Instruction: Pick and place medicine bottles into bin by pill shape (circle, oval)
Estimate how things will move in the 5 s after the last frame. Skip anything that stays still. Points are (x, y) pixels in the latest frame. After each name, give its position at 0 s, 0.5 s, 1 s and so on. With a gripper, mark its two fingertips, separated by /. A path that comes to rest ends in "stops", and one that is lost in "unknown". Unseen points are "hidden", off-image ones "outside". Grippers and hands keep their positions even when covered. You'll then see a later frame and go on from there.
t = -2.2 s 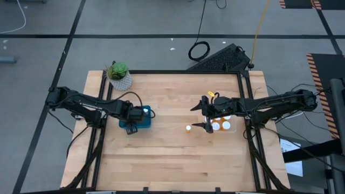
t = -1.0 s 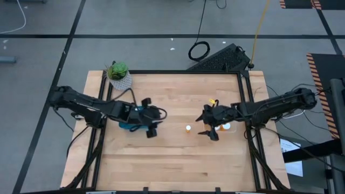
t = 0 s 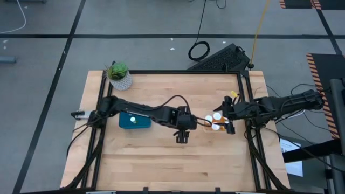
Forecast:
robot's left gripper: (189, 120)/(189, 131) (189, 124)/(187, 134) (189, 122)/(188, 130) (189, 123)/(188, 130) (189, 124)/(188, 129) (186, 125)/(186, 129) (177, 118)/(177, 123) (160, 114)/(161, 119) (143, 114)/(145, 118) stops

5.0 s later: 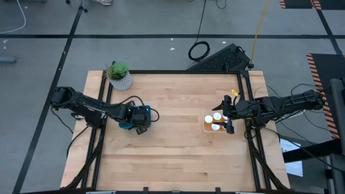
robot's left gripper: (141, 115)/(143, 119) (140, 115)/(142, 120) (143, 114)/(145, 121) (141, 105)/(143, 112) (137, 99)/(138, 101) (139, 111)/(139, 111) (139, 116)/(139, 116) (137, 118)/(137, 118) (136, 121)/(136, 121) stops
robot's right gripper: (213, 122)/(212, 110) (213, 122)/(212, 110) (213, 122)/(212, 110) (211, 121)/(210, 110) (210, 115)/(209, 115) (211, 117)/(211, 117) (212, 120)/(212, 120) (215, 123)/(215, 123) stops

